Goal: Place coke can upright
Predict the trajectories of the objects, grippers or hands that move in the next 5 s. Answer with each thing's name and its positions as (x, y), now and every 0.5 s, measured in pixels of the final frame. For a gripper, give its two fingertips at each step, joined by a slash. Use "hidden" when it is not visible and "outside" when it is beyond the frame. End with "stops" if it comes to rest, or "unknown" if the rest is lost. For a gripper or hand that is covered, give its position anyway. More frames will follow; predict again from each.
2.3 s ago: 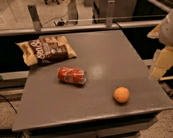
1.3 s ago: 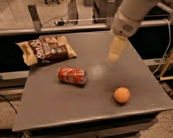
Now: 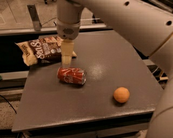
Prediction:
red coke can: (72, 76) (72, 76) (72, 76) (72, 76) (72, 76) (72, 76) (73, 75) (73, 74) (82, 67) (88, 55) (95, 50)
robot gripper: (66, 67)/(69, 38) (60, 70)/(65, 40) (55, 72)/(61, 43) (50, 79)/(56, 52) (54, 88)/(58, 61) (62, 89)/(66, 65) (68, 84)/(70, 70) (69, 83)/(71, 69) (77, 75)/(80, 62) (83, 64)/(87, 51) (90, 58)/(93, 46)

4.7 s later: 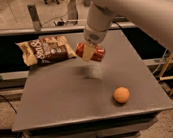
red coke can: (91, 52) (97, 49) (108, 46) (110, 46) (110, 46) (109, 44) (108, 38) (110, 26) (116, 23) (123, 23) (131, 23)
robot gripper: (86, 61)/(89, 48) (92, 56)/(95, 44) (102, 51)/(105, 40) (104, 50)/(105, 40) (104, 50)/(106, 40) (104, 48)/(105, 38) (102, 42)/(104, 32) (104, 30)/(105, 21) (109, 26)/(111, 18) (117, 26)/(118, 18) (124, 26)/(125, 18)

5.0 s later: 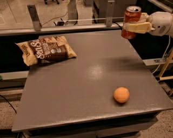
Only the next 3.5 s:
red coke can: (131, 23) (122, 32) (123, 38) (124, 45) (124, 48) (124, 51) stops
robot gripper: (124, 26)/(125, 18) (116, 37)/(118, 27) (117, 42)/(119, 33) (118, 49)/(120, 39) (119, 54)/(122, 38) (120, 58)/(123, 38) (121, 59)/(124, 38) (132, 53)/(135, 31)

